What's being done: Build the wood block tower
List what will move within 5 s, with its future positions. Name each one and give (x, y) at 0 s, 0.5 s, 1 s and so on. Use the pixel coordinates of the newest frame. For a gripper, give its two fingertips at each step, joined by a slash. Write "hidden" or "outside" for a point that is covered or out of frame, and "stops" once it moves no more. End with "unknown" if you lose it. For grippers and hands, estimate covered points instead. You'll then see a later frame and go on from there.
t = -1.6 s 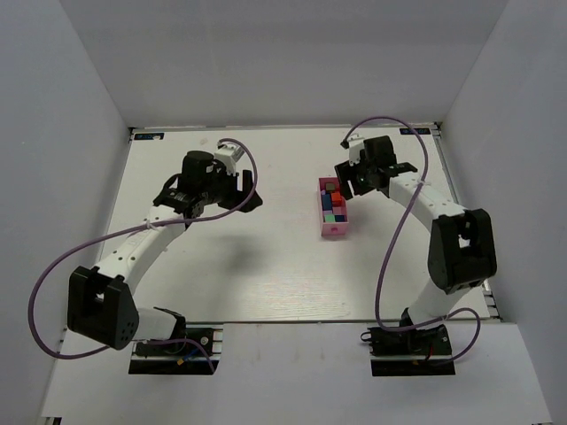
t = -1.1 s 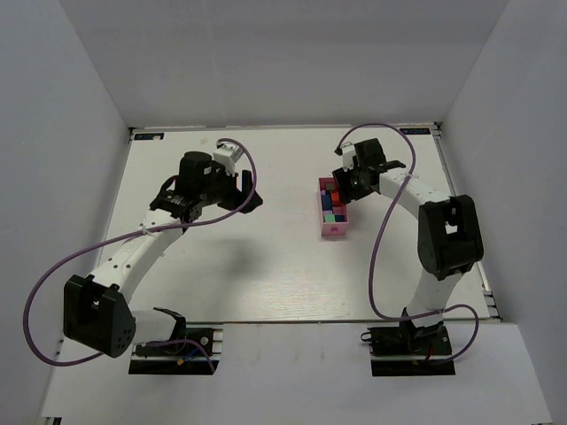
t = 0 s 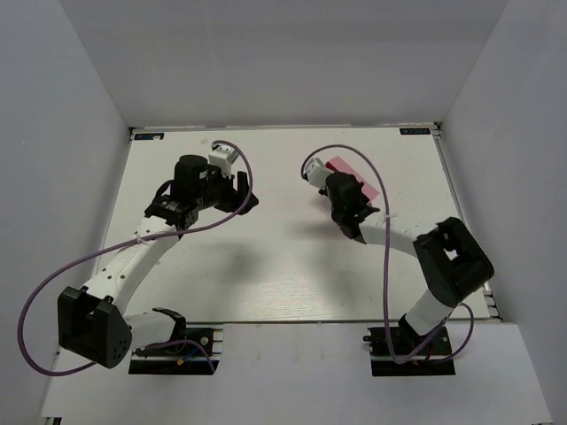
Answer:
pink box: (351, 182) (345, 193) (349, 198) (346, 202) stops
long green block: hidden (357, 208) (357, 216) hidden hidden hidden (356, 220) stops
right gripper: (346, 183)/(359, 186) (338, 195)/(342, 185) (342, 201)/(347, 191) (340, 201)/(349, 188) (314, 212)/(332, 180) (330, 223)/(351, 197) (343, 220)/(355, 208) (348, 218)/(359, 207) (351, 217)/(360, 206) stops

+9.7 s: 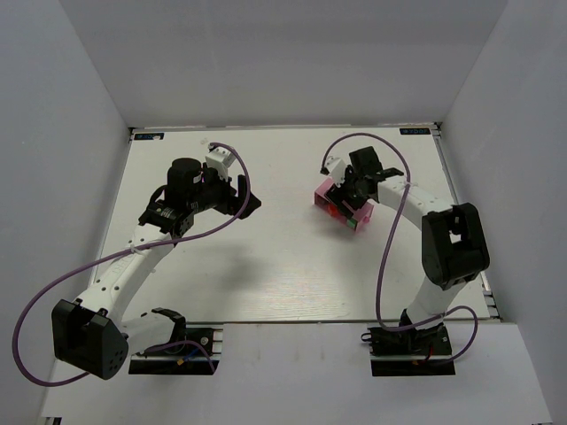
pink box: (343, 205) (345, 199) (349, 180) (350, 164) (365, 168) (373, 182) (377, 182) (382, 182) (390, 183) stops
olive cube: (322, 202) (314, 203) (302, 207) stops
left gripper: (241, 176)/(260, 205) (241, 176)/(260, 205) (241, 176)/(260, 205) (241, 176)/(260, 205) (241, 176)/(261, 205) (242, 176)/(261, 205) (242, 176)/(261, 205) (242, 176)/(261, 205) (242, 176)/(260, 204) (258, 177)/(265, 207) (305, 186)/(296, 217)
right gripper: (347, 217)/(356, 208) (343, 219)/(353, 209) (356, 191)/(368, 181) (360, 178)/(371, 169) (371, 175)/(385, 174) (373, 181)/(390, 187) (378, 180)/(395, 189) (380, 179)/(400, 189) (397, 174)/(414, 182) (402, 176)/(411, 190) (353, 203)/(374, 216)

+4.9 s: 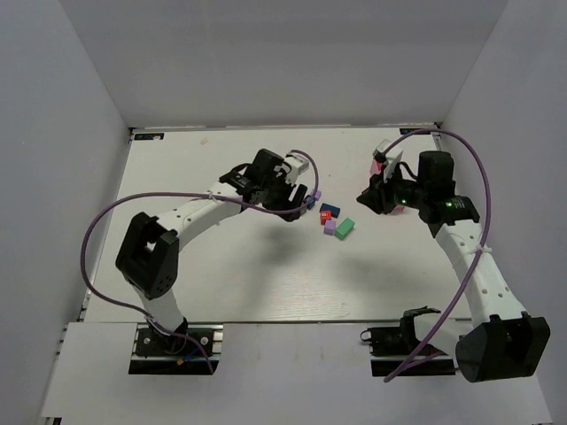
left gripper: (304, 186)/(296, 218) (305, 191)/(297, 215) (306, 198)/(298, 214) (306, 202)/(297, 212) (302, 199)/(289, 209) (297, 197)/(281, 208) (285, 206)/(273, 214) (285, 207)/(274, 216) (285, 207)/(274, 216) (286, 208)/(273, 218) (292, 209)/(269, 223)
right gripper: (358, 199)/(378, 212) (352, 204)/(373, 218) (351, 206)/(372, 220) (350, 207)/(371, 222) stops

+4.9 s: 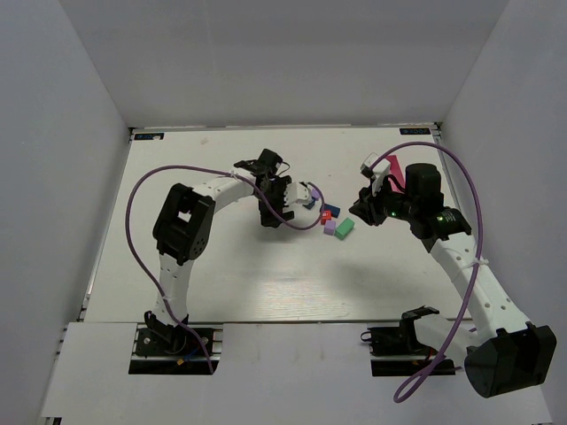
dark blue cube: (308, 202) (308, 202) (308, 202) (308, 202) hidden hidden hidden hidden hidden (301, 214) (298, 215)
left gripper: (292, 213)/(270, 226) (291, 189)/(265, 209) (263, 201)/(258, 233) (237, 195)/(254, 211) stops
right gripper: (349, 210)/(371, 225) (347, 213)/(368, 228) (331, 212)/(350, 227) (300, 185)/(317, 208) (290, 183)/(311, 208) (287, 184)/(309, 208) (289, 185)/(310, 208) (291, 189)/(311, 209) (298, 199)/(311, 209) (297, 212)/(308, 217) (293, 213)/(304, 218)

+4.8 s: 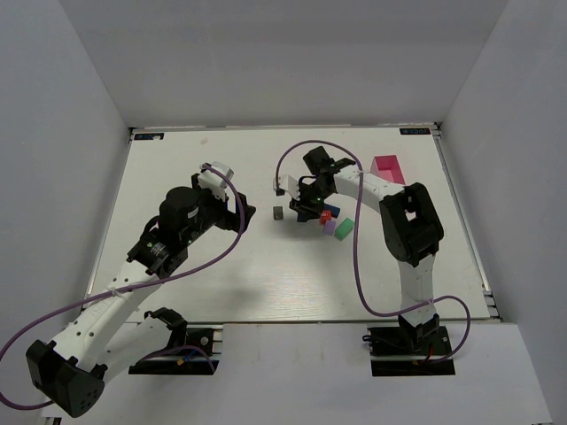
dark blue cube: (302, 217) (294, 213) (292, 213) (291, 213) (290, 213) (290, 212) (290, 212) (290, 212) (290, 212) (290, 213) hidden
right gripper: (298, 215)/(308, 220) (289, 210)/(300, 216) (288, 210)/(298, 216) (286, 210)/(297, 216) (285, 210)/(296, 216) (285, 210)/(296, 216) (285, 210)/(296, 216) (285, 210)/(296, 216) (285, 210)/(296, 216) (285, 210)/(296, 217) (282, 210)/(294, 225)

